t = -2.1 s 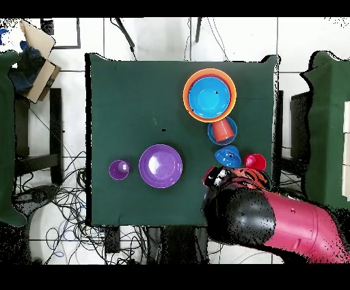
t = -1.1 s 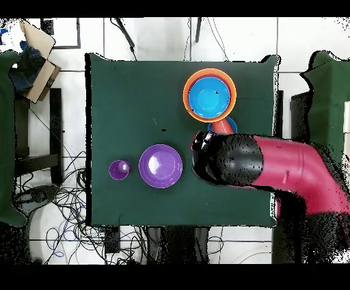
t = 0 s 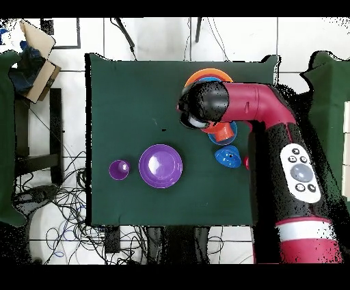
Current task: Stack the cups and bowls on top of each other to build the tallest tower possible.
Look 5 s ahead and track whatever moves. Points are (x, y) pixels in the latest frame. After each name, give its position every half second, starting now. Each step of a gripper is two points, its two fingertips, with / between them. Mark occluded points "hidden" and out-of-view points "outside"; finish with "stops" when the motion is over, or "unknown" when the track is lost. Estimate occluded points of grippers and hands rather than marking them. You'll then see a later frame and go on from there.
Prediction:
small orange-red bowl: (215, 115) (217, 108) (219, 92) (219, 95) (223, 107) (221, 111) (217, 110) (215, 106) (213, 101) (208, 98) (205, 96)
gripper: (197, 107)/(197, 107) (205, 97)/(205, 97) (205, 83)/(205, 83) (205, 89)/(205, 89) (211, 102)/(211, 102) (210, 106)/(210, 106) (207, 102)/(207, 102) (204, 98)/(204, 98) (202, 92)/(202, 92) (197, 92)/(197, 92) (191, 91)/(200, 94)

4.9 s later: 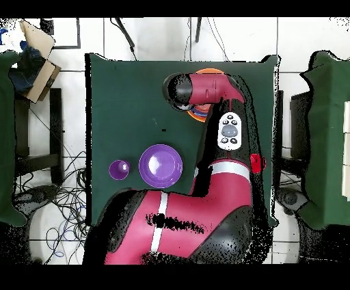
gripper: (193, 92)/(195, 93) (191, 93)/(201, 96) (192, 93)/(202, 96) (193, 83)/(204, 88) (179, 91)/(189, 96) (160, 103)/(169, 108) (156, 116)/(166, 121) (159, 125)/(167, 131) (157, 128)/(165, 134) (152, 137)/(160, 144) (156, 145)/(164, 152)

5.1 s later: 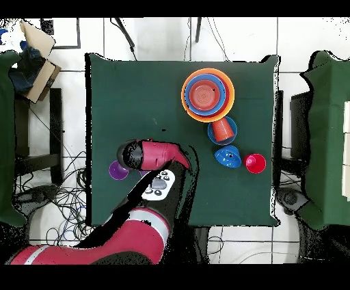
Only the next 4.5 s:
purple bowl: (161, 166) (162, 166) (163, 165) (162, 163) (161, 162) (161, 161) (161, 161) (162, 162) (165, 165) (171, 167)
gripper: (162, 146)/(169, 153) (167, 142)/(174, 149) (162, 142)/(169, 149) (160, 142)/(167, 149) (155, 144)/(163, 152) (151, 137)/(158, 144) (147, 135)/(154, 142) (156, 140)/(163, 147) (163, 143)/(170, 150) (166, 148)/(168, 150)

